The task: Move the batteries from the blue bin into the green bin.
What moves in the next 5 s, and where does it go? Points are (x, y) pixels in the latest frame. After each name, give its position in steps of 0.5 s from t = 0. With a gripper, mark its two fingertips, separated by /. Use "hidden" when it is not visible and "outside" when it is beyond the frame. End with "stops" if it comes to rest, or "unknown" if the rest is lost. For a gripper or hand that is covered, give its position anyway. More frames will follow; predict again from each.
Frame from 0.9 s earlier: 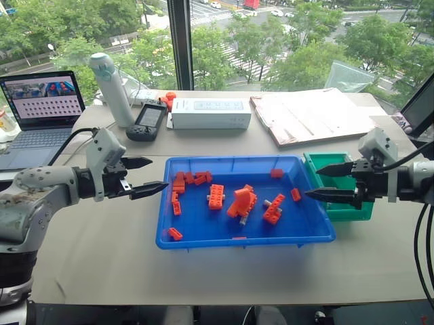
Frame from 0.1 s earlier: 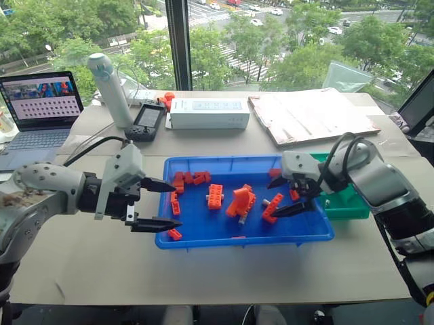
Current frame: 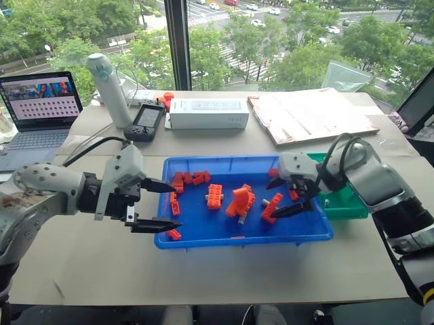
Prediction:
grey battery: (271, 206) (270, 205) (269, 204) (262, 208) (253, 213) (251, 215) (252, 213) (274, 182) (335, 145) (320, 184) hidden
orange eight-stud brick: (214, 196) (213, 196) (212, 196) (204, 196) (194, 195) stops
long orange brick: (272, 208) (271, 207) (269, 205) (268, 194) (266, 181) (267, 176) (267, 175) (267, 175) (266, 175) (263, 175) (267, 174)
rounded orange block: (237, 202) (236, 202) (235, 202) (226, 203) (216, 205) (213, 206) (213, 205) (213, 205) (212, 205) (209, 206) (213, 204)
stepped orange brick stack: (243, 200) (242, 199) (241, 199) (239, 199) (236, 200) (237, 199) (237, 199) (236, 198) (234, 198) (232, 198) (238, 196)
left gripper: (177, 190)/(183, 224) (178, 191)/(184, 226) (178, 193)/(186, 228) (180, 192)/(187, 227) (182, 190)/(187, 225) (186, 187)/(191, 222) (191, 182)/(197, 217) (198, 173)/(203, 208) (198, 173)/(203, 208) (189, 179)/(195, 212) (170, 190)/(175, 222)
right gripper: (265, 188)/(269, 216) (262, 189)/(271, 215) (259, 189)/(273, 215) (264, 177)/(274, 202) (270, 162)/(275, 185) (268, 180)/(270, 200) (258, 201)/(252, 216) (279, 181)/(277, 187) (339, 136)/(333, 146) (300, 147)/(287, 172) (233, 189)/(230, 211)

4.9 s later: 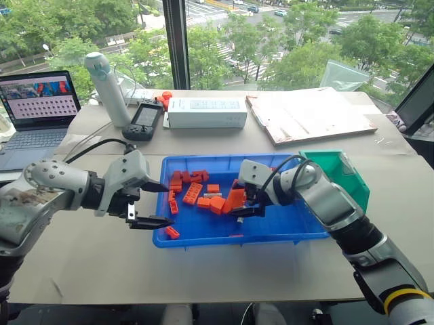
grey battery: hidden (330, 183) hidden hidden hidden hidden (325, 179) (321, 172) hidden (326, 186) hidden
grey battery: (241, 214) (247, 216) (257, 220) (262, 222) (287, 197) (313, 172) (327, 163) (307, 195) hidden (320, 199) (322, 200)
grey battery: (212, 195) (211, 195) (210, 195) (210, 195) (209, 195) (208, 195) (205, 195) (201, 196) (203, 196) (201, 199) (221, 177)
orange eight-stud brick: (193, 194) (191, 194) (190, 194) (190, 194) (189, 194) (187, 194) (184, 195) (180, 196) stops
long orange brick: (267, 174) (266, 173) (269, 174) (269, 173) (268, 173) (267, 173) (263, 172) (252, 172) stops
rounded orange block: (213, 204) (211, 204) (210, 204) (210, 204) (209, 204) (208, 204) (206, 205) (201, 205) (203, 205) (197, 208) (193, 210)
stepped orange brick stack: (235, 197) (247, 190) (252, 185) (252, 185) (252, 185) (251, 184) (248, 184) (242, 185) (243, 186) hidden (245, 186)
small orange brick: hidden hidden (289, 192) hidden hidden hidden (281, 190) (255, 198) (237, 209) stops
blue bin: (239, 200) (237, 200) (237, 200) (237, 200) (235, 200) (234, 200) (229, 200) (216, 202) stops
green bin: (334, 183) (332, 182) (330, 182) (330, 182) (329, 182) (328, 181) (324, 180) (317, 178) (323, 180) stops
left gripper: (170, 190)/(175, 222) (172, 190)/(178, 223) (176, 186)/(182, 219) (178, 185)/(184, 218) (182, 182)/(188, 215) (185, 179)/(192, 212) (180, 178)/(187, 210) (151, 184)/(159, 217) (145, 187)/(154, 221) (145, 188)/(155, 220) (152, 183)/(162, 216)
right gripper: (231, 188)/(227, 213) (240, 196)/(242, 202) (252, 163)/(250, 166) (263, 207)/(269, 223) (289, 186)/(292, 199) (314, 165)/(314, 175) (323, 149)/(320, 159) (266, 155)/(262, 174) (224, 172)/(224, 190) (206, 190)/(206, 203) (222, 174)/(219, 180)

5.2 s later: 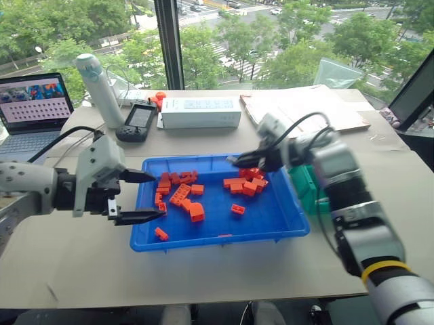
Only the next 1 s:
grey battery: (235, 160) (322, 165) (319, 181)
left gripper: (157, 179)/(167, 212) (184, 139)/(199, 166) (170, 139)/(187, 167)
right gripper: (237, 158)/(232, 164) (323, 163)/(318, 169) (336, 134)/(319, 149)

